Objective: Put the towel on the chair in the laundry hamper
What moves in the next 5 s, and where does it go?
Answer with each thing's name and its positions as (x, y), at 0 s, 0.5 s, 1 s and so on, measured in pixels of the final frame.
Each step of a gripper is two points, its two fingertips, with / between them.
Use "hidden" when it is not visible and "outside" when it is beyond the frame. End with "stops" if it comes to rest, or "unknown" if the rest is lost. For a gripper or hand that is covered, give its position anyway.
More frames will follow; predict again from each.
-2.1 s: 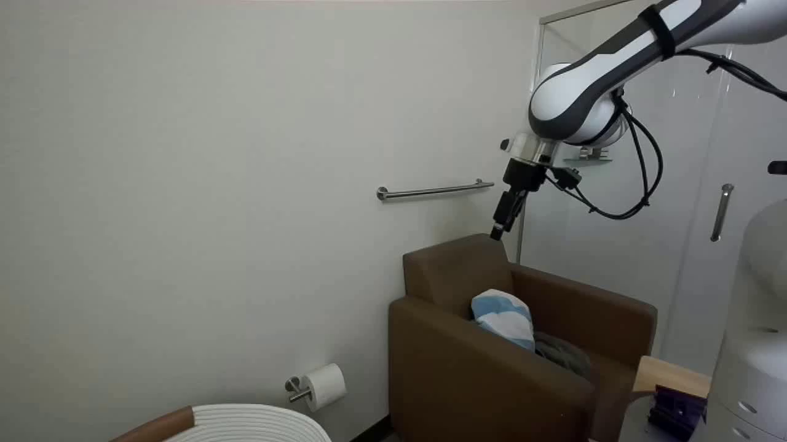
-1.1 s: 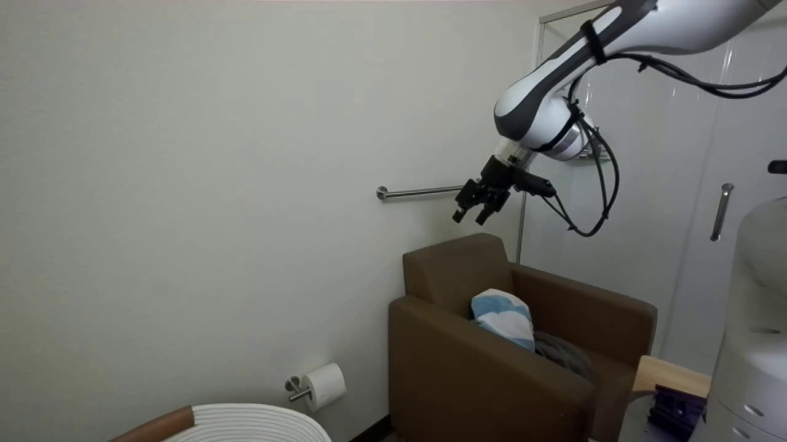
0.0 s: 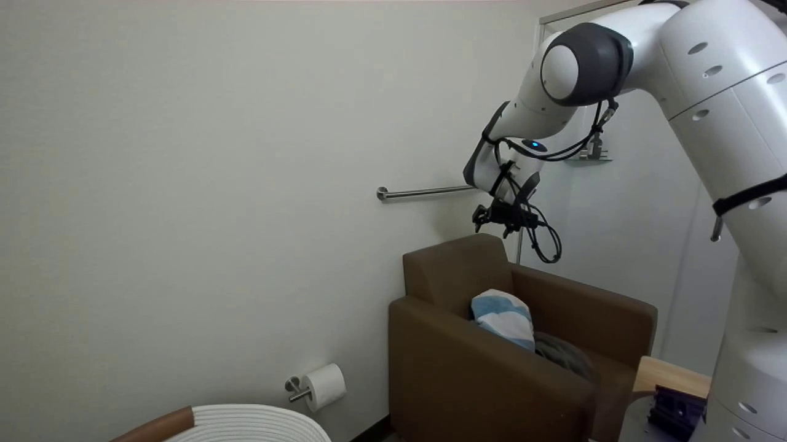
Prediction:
blue and white striped towel: (503, 322) (503, 322) (503, 322) (504, 323) (503, 324) (502, 325) (500, 323) (492, 316) (485, 308) (478, 304) (471, 304)
gripper: (503, 236)/(477, 231) (505, 248)/(479, 244) (519, 295)/(493, 293) (535, 312)/(511, 309) (530, 337)/(508, 332) (518, 333)/(508, 331) (506, 315)/(504, 314) (464, 295)/(462, 295) (451, 275)/(449, 275) (446, 260)/(444, 261) (433, 247)/(431, 248)

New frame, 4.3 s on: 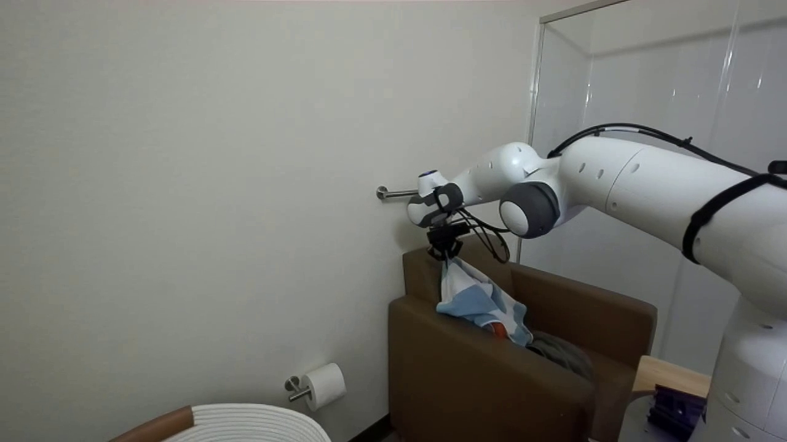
blue and white striped towel: (481, 304) (474, 304) (467, 304) (461, 303) (449, 307) (420, 308) (378, 308) (334, 309) (290, 309) (229, 309) (163, 309)
gripper: (452, 267)/(450, 268) (438, 252)/(436, 252) (436, 251)/(434, 252) (416, 279)/(415, 280) (388, 279)/(386, 279) (372, 263)/(370, 264) (330, 246)/(327, 247) (256, 235)/(253, 237) (253, 205)/(250, 206) (214, 172)/(210, 173) (166, 151)/(161, 152)

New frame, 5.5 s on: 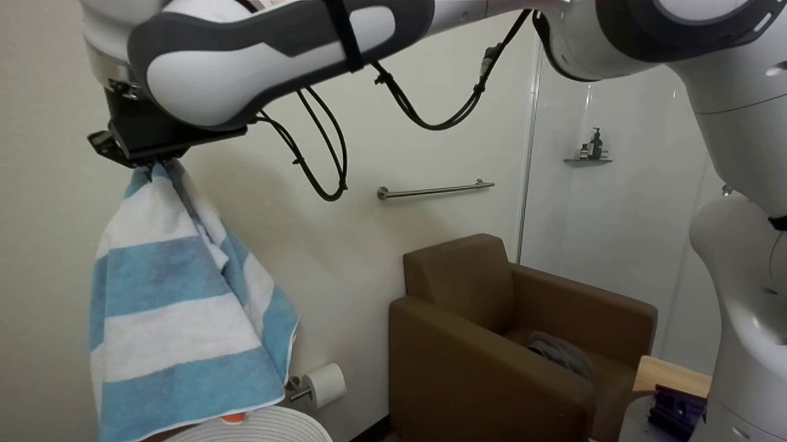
blue and white striped towel: (184, 314) (109, 256) (112, 241) (112, 255) (96, 319) (97, 384) (128, 423) (140, 436) (148, 435) (157, 429) (184, 426)
gripper: (159, 174)/(154, 175) (102, 55)/(95, 56) outside outside (46, 90)/(36, 91) (88, 264)/(80, 266) (170, 369)/(165, 372) outside outside outside (190, 283)/(137, 315)

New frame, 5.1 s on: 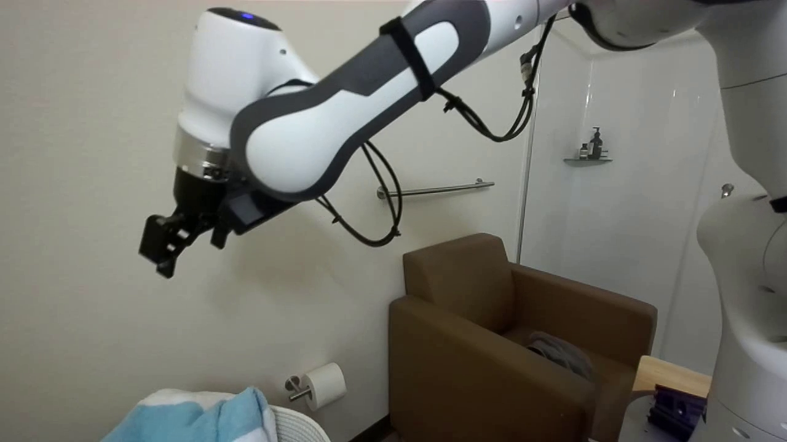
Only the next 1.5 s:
gripper: (216, 248)/(167, 274) (348, 227)/(314, 246) (440, 249)/(411, 267) (455, 249)/(429, 258)

